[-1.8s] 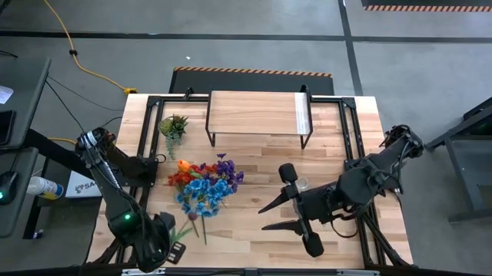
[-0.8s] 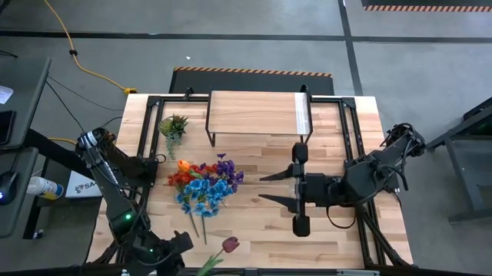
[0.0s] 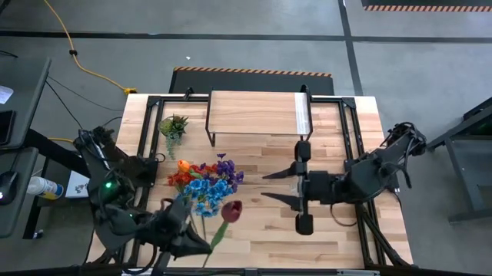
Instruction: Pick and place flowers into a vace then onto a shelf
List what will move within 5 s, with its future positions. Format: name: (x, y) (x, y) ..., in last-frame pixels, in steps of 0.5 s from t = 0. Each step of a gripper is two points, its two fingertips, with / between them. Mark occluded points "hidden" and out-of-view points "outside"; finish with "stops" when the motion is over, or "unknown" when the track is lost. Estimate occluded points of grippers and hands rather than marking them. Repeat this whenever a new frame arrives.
dark red tulip: (221, 230) (232, 214) (242, 197) (244, 193) (246, 187) (251, 184) stops
robot's left gripper: (214, 249)/(213, 251) (219, 230)/(218, 232) (243, 212)/(243, 214) (244, 209)/(244, 211) (246, 202)/(246, 204) (251, 200)/(251, 202) (253, 200)/(253, 202) (253, 200)/(253, 202) (253, 196)/(253, 198) stops
robot's right gripper: (261, 191)/(262, 177) (275, 208)/(271, 194) (267, 212)/(263, 199) (257, 204)/(253, 191) (257, 207)/(252, 195) (255, 203)/(250, 190) (252, 197)/(248, 185) (249, 201)/(244, 188) stops

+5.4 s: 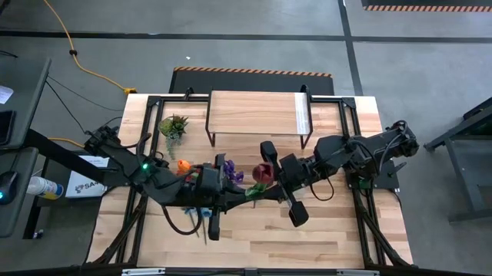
dark red tulip: (259, 183) (260, 181) (259, 177) (257, 173) (257, 172) (258, 170) (274, 152) (291, 155) (308, 158) (320, 159) (312, 160)
robot's left gripper: (257, 194)/(258, 196) (257, 192)/(257, 194) (256, 189)/(256, 191) (254, 186)/(254, 188) (254, 186)/(254, 188) (254, 186)/(254, 189) (251, 180)/(251, 194) (242, 186)/(241, 202) (230, 176)/(228, 192) (204, 157)/(204, 171) (198, 152)/(200, 166)
robot's right gripper: (246, 199)/(245, 198) (246, 196)/(246, 196) (248, 202)/(244, 191) (246, 195)/(242, 185) (245, 188)/(243, 183) (246, 183)/(246, 183) (257, 166)/(257, 165) (285, 165)/(285, 165) (301, 172)/(301, 172) (315, 167)/(315, 167) (306, 167)/(306, 167)

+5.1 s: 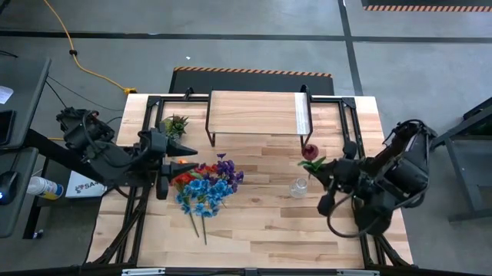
dark red tulip: (310, 160) (327, 141) (344, 121) (361, 101) (354, 115) (346, 126) (335, 140) (330, 151) (328, 155) (325, 158) (324, 159)
robot's right gripper: (304, 164)/(305, 163) (321, 141)/(321, 140) (335, 130)/(335, 129) (347, 114)/(347, 113) (343, 121)/(343, 121) (332, 135)/(332, 134) (322, 148)/(322, 148) (317, 159)/(317, 158) (316, 162)/(316, 161) stops

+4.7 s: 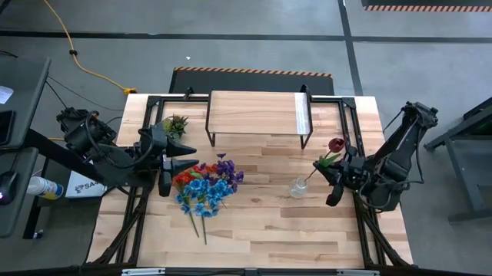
dark red tulip: (324, 159) (324, 159) (321, 164) (318, 167) (311, 170) (308, 173) (306, 176) (306, 179) (307, 181) (309, 183) (311, 185)
robot's right gripper: (313, 163)/(313, 162) (313, 163)/(313, 162) (309, 167)/(309, 167) (309, 168)/(309, 167) (302, 170)/(302, 170) (301, 174)/(301, 174) (301, 176)/(301, 176) (300, 180)/(301, 178) (300, 182)/(302, 179) (306, 181)/(308, 175) (308, 185)/(311, 177)

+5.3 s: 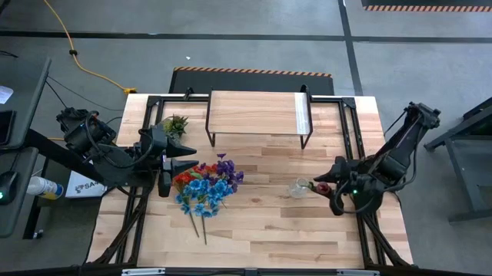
dark red tulip: (312, 187) (317, 188) (309, 197) stops
robot's left gripper: (197, 151)/(200, 163) (197, 151)/(200, 163) (197, 151)/(200, 163) (197, 152)/(200, 164) (198, 162)/(199, 174) (185, 183)/(186, 196) (164, 212)/(165, 225) (161, 228)/(166, 239) (164, 230)/(173, 235) (177, 223)/(186, 226) (183, 215)/(192, 217)
robot's right gripper: (311, 189)/(312, 180) (318, 192)/(319, 183) (322, 196)/(322, 188) (322, 193)/(323, 185) (320, 186)/(321, 179) (320, 180)/(320, 174) (319, 176)/(319, 169) (319, 174)/(319, 167) (321, 171)/(320, 163) (329, 171)/(325, 162) (332, 167)/(328, 159)

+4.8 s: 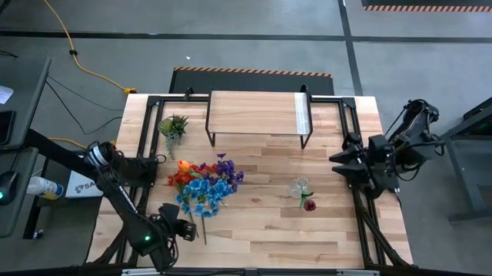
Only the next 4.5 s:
red flower bunch: (186, 193) (186, 193) (186, 193) (187, 193) (187, 192) (183, 193) (174, 193) (165, 193) (159, 195) (155, 204)
robot's left gripper: (181, 220)/(189, 222) (184, 213)/(193, 214) (185, 210)/(194, 210) (183, 209)/(190, 209) (182, 210)/(184, 211) (178, 213)/(180, 213) (162, 221)/(164, 221) (155, 216)/(157, 216) (148, 220)/(150, 220) (145, 228)/(147, 228)

